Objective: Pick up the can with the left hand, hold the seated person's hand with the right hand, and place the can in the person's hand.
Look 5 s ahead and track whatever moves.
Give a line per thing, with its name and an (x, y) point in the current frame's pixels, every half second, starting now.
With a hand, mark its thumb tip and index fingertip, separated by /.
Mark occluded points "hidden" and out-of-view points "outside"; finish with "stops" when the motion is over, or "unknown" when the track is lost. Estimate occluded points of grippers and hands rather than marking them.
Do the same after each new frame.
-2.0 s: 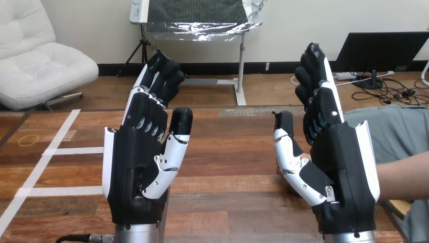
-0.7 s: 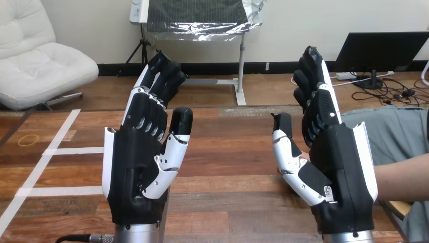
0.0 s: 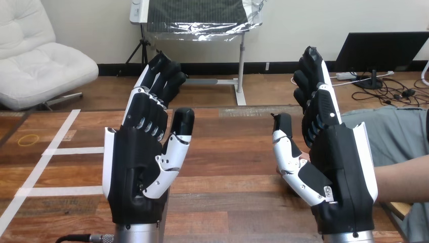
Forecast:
left robot hand: (186, 110)/(160, 53) (182, 108)/(154, 50) (179, 105)/(136, 35) (159, 106)/(105, 38) (148, 113)/(84, 49) (147, 125)/(83, 66) (150, 140)/(91, 89) (157, 153)/(103, 110) (161, 159)/(108, 119) (160, 161)/(106, 121) (156, 160)/(100, 120)

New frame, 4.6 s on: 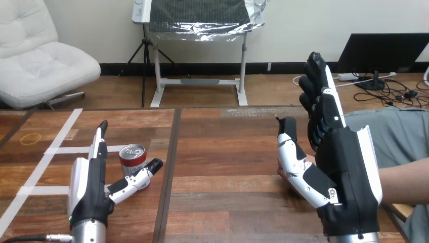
left robot hand: (160, 161)/(105, 121) (155, 159)/(99, 120) (150, 157)/(92, 118) (152, 155)/(99, 119) (156, 152)/(109, 120) (159, 150)/(119, 121) (161, 150)/(122, 122) (164, 151)/(125, 123) (162, 153)/(124, 125) (162, 153)/(123, 124) (160, 157)/(125, 130)
right robot hand: (287, 119)/(315, 54) (288, 119)/(316, 55) (289, 120)/(317, 56) (288, 121)/(316, 56) (288, 121)/(315, 57) (287, 121)/(314, 58) (286, 123)/(312, 59) (284, 124)/(310, 60) (283, 124)/(307, 62) stops

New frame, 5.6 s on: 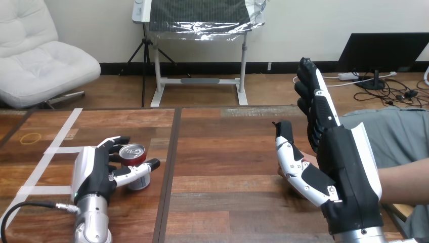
left robot hand: (158, 162)/(129, 139) (161, 162)/(133, 140) (163, 162)/(136, 140) (164, 163)/(138, 140) (161, 162)/(139, 139) (157, 160)/(140, 140) (158, 160)/(142, 142) (158, 160)/(142, 142) (158, 160)/(142, 142) (158, 160)/(142, 142) (162, 159)/(146, 141)
right robot hand: (283, 123)/(306, 59) (282, 123)/(303, 59) (282, 122)/(301, 58) (282, 121)/(299, 58) (282, 121)/(296, 59) (282, 121)/(294, 60) (281, 122)/(291, 62) stops

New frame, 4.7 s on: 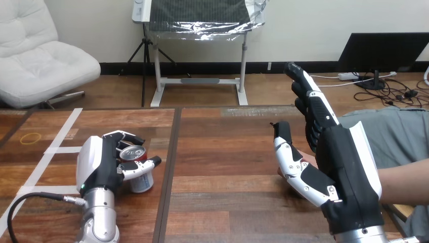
red and silver drink can: (137, 169) (141, 169) (149, 172) (154, 173) stops
left robot hand: (160, 160)/(143, 142) (163, 158)/(148, 141) (172, 153)/(160, 133) (178, 148)/(167, 126) (183, 142)/(173, 119) (187, 136)/(178, 113) (187, 139)/(178, 116) (187, 142)/(177, 116) (188, 149)/(174, 111) (191, 157)/(168, 112) (186, 165)/(164, 119)
right robot hand: (280, 124)/(289, 64) (280, 124)/(291, 64) (280, 124)/(293, 62) (280, 123)/(295, 61) (280, 123)/(297, 60) (280, 122)/(300, 59) stops

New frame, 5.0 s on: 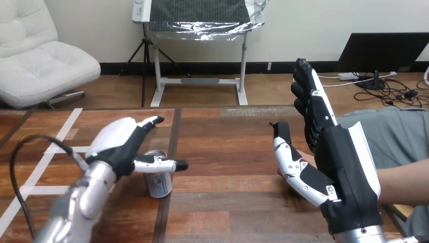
left robot hand: (186, 165)/(164, 119) (176, 180)/(162, 135) (169, 193)/(164, 148) (169, 192)/(168, 150) (173, 183)/(171, 144) (176, 174)/(175, 139) (182, 163)/(180, 138) (183, 161)/(179, 139) (182, 162)/(179, 140) (182, 160)/(179, 139) (175, 169)/(173, 142)
right robot hand: (280, 124)/(301, 60) (278, 125)/(297, 62) (277, 126)/(295, 64) (277, 126)/(293, 64) (276, 126)/(290, 65) (276, 127)/(288, 66) (276, 127)/(288, 67) (276, 126)/(287, 67) (276, 127)/(285, 68) (276, 127)/(282, 70) (275, 127)/(280, 71)

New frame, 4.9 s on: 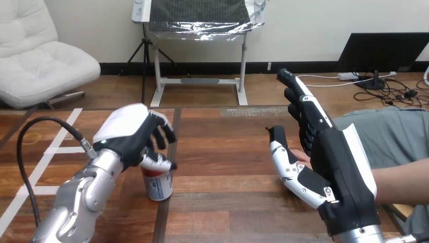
red and silver drink can: (158, 177) (151, 176) (151, 176) (151, 176) (151, 176) (149, 179) (145, 184) stops
left robot hand: (176, 166)/(174, 141) (171, 179)/(169, 144) (175, 182)/(172, 141) (174, 180)/(172, 143) (173, 179)/(172, 145) (172, 178)/(171, 147) (173, 172)/(170, 139) (175, 160)/(170, 121) (175, 157)/(166, 117) (176, 154)/(162, 115) (177, 145)/(157, 107)
right robot hand: (276, 127)/(281, 70) (274, 128)/(278, 72) (273, 127)/(277, 72) (273, 128)/(274, 73) (272, 129)/(272, 75) (271, 130)/(269, 77) (271, 130)/(267, 80) (272, 130)/(264, 83) (273, 130)/(263, 85) (273, 130)/(262, 86) (272, 130)/(260, 88)

